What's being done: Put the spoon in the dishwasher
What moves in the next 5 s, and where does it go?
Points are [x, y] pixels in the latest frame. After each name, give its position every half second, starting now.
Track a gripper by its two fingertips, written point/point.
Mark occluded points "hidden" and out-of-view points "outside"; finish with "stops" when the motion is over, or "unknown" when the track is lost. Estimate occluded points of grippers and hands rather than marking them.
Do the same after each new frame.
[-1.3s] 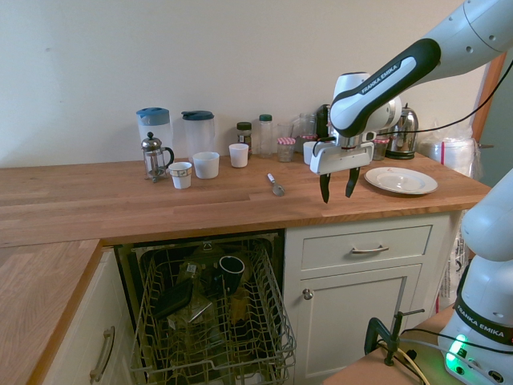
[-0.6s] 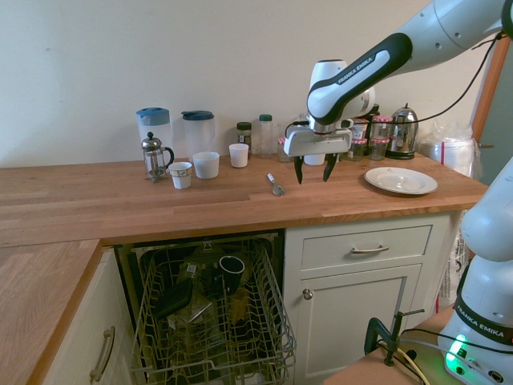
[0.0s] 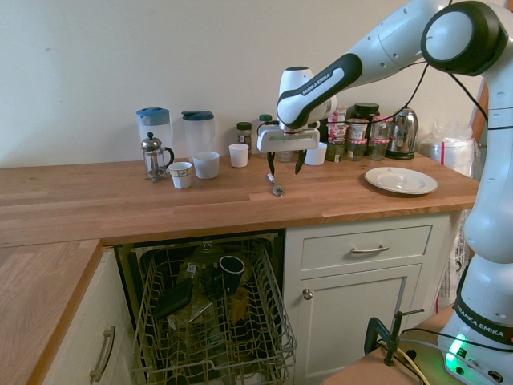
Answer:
metal spoon: [276, 186] [276, 186] [276, 186] [276, 187] [277, 188] [278, 188] [275, 180] [255, 202] [255, 244] [255, 288] [251, 331]
robot gripper: [273, 175]/[297, 174] [268, 181]/[291, 180] [264, 188]/[286, 186] [267, 189]/[284, 188] [272, 189]/[282, 188] [276, 189]/[280, 189] [273, 181]/[277, 181] [252, 204]/[256, 204] [252, 244]/[257, 243] [251, 287]/[258, 286] [248, 329]/[254, 328]

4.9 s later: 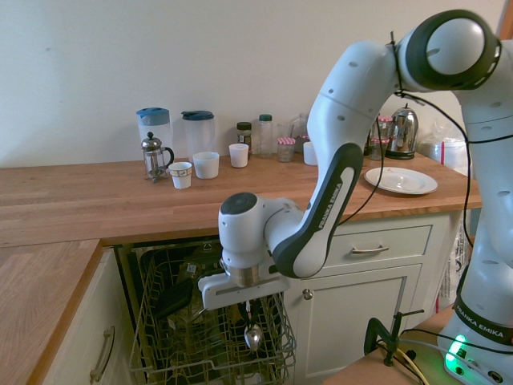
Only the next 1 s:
metal spoon: [252, 329] [249, 346] [247, 356]
robot gripper: [248, 327]/[254, 326] [245, 343]/[251, 342] [243, 353]/[249, 351]

